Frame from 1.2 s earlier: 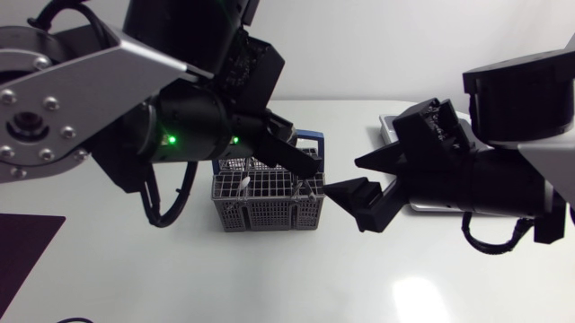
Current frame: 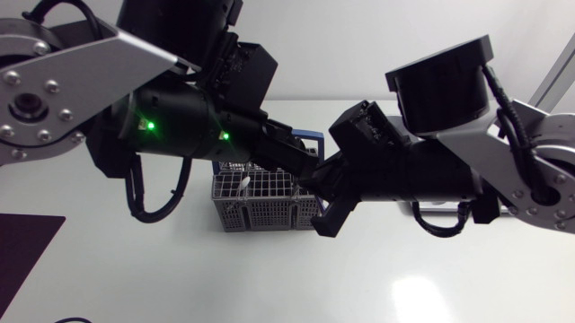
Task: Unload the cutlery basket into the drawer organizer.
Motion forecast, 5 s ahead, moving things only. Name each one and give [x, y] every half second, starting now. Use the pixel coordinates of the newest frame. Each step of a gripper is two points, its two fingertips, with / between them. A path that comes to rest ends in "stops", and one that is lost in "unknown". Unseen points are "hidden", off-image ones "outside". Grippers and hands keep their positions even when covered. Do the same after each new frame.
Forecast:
metal spoon: [309, 176] [309, 177] [324, 180] [380, 182] [433, 186] [471, 191] [481, 195] stops
robot's left gripper: [297, 156]/[297, 156] [295, 156]/[296, 157] [278, 131]/[278, 131] [241, 122]/[241, 122] [228, 155]/[229, 155] [228, 167]/[228, 168] [234, 179]/[235, 180] [244, 175]/[244, 175] [247, 174]/[247, 175] [246, 174]/[247, 174] [218, 164]/[258, 187]
robot's right gripper: [297, 185]/[300, 182] [298, 184]/[298, 184] [301, 189]/[301, 188] [369, 186]/[369, 186] [419, 201]/[419, 201] [463, 191]/[463, 191] [474, 196]/[473, 196] [478, 201]/[474, 185] [450, 191]/[449, 156] [377, 206]/[378, 158] [317, 200]/[340, 167]

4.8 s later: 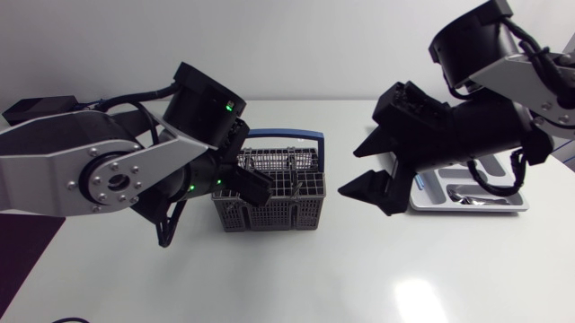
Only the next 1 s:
robot's left gripper: [220, 163]/[260, 186] [211, 165]/[251, 187] [198, 170]/[239, 191]
robot's right gripper: [337, 197]/[354, 157] [303, 212]/[332, 186] [289, 180]/[334, 182]

